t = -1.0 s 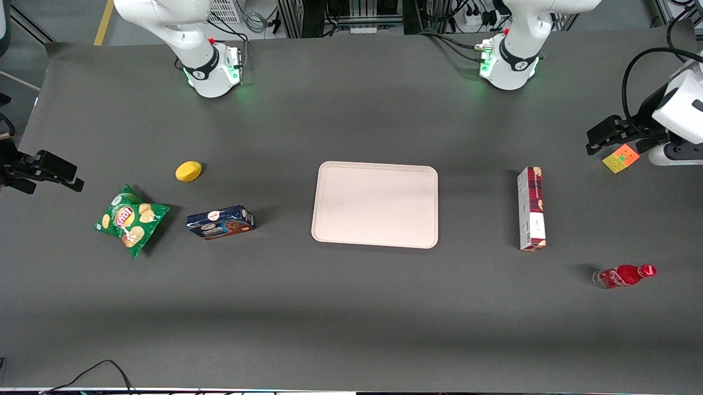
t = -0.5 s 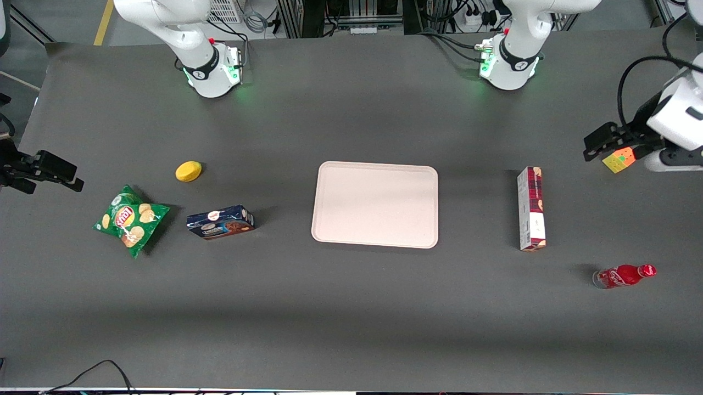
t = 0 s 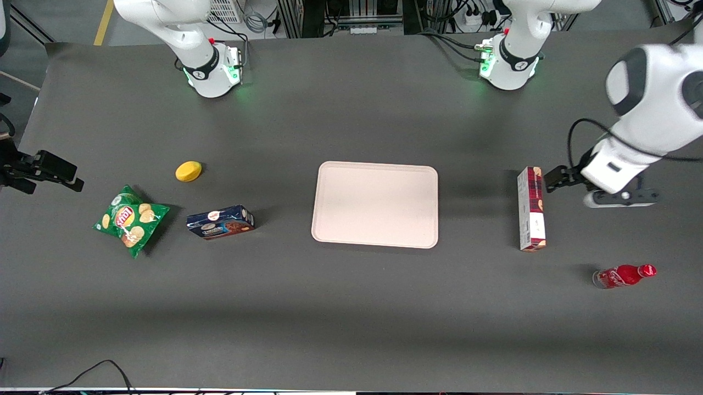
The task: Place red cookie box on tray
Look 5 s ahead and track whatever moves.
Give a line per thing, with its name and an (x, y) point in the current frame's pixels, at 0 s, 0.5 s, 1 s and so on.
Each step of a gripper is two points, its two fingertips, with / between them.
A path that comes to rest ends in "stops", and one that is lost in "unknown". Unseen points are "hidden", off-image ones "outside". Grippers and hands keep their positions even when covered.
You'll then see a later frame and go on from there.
red cookie box: (532, 208) (532, 208) (532, 208) (532, 208) (532, 208) (531, 208) (533, 211) (492, 206) (447, 203) (430, 208) (425, 204)
gripper: (550, 189)/(587, 187) (531, 199)/(564, 199) (526, 213)/(557, 215) (521, 210)/(551, 211) (523, 210)/(537, 210) (524, 209)/(531, 209) (532, 213)/(540, 213) (489, 210)/(498, 210) (437, 203)/(446, 203) (423, 209)/(430, 209) (420, 204)/(427, 204)

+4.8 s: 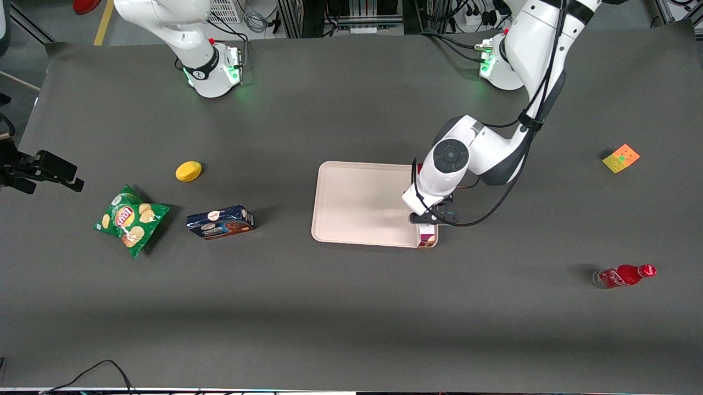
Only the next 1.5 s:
gripper: (420, 206)/(427, 206) (420, 204)/(427, 204) (411, 205)/(435, 205) (424, 217)/(455, 215)

